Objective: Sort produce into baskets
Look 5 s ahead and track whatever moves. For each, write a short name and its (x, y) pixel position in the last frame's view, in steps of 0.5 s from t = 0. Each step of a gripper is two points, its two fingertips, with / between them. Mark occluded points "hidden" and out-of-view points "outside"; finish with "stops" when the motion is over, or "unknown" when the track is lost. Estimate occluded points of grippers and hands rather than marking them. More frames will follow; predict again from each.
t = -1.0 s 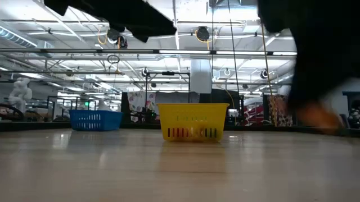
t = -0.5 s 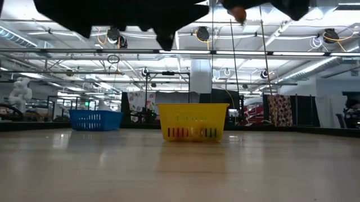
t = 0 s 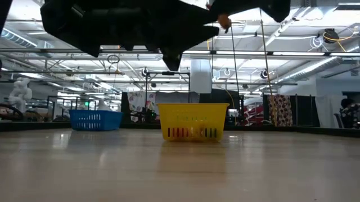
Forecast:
orange toy food: (220, 18) (215, 21) (210, 22) (208, 28) (198, 58) hidden hidden hidden hidden hidden hidden
robot's left gripper: (219, 31)/(217, 18) (220, 33)/(219, 22) (220, 34)/(219, 23) (220, 31)/(219, 28) (210, 50)/(210, 48) (191, 99)/(192, 98) (186, 107)/(189, 105) (183, 111)/(187, 108) (174, 92)/(178, 90) (142, 79)/(144, 78) (122, 59)/(123, 55)
robot's right gripper: (215, 15)/(215, 17) (210, 21)/(211, 22) (204, 20)/(205, 21) (203, 19)/(208, 26) (220, 18)/(227, 28) (231, 31)/(237, 37) (231, 32)/(238, 38) (231, 32)/(238, 38) (229, 49)/(233, 51) (228, 41)/(228, 42) (246, 27)/(246, 27)

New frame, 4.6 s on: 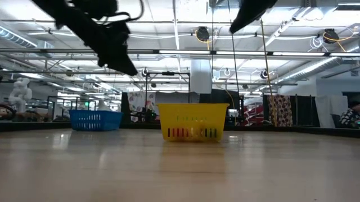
robot's left gripper: (136, 76)/(139, 75) (118, 53)/(119, 50) (102, 52)/(101, 47) (91, 53)/(90, 47) (93, 51)/(92, 46) stops
robot's right gripper: (230, 33)/(230, 35) (250, 27)/(250, 27) (266, 53)/(266, 53) (274, 60)/(274, 60) (281, 68)/(281, 68) stops

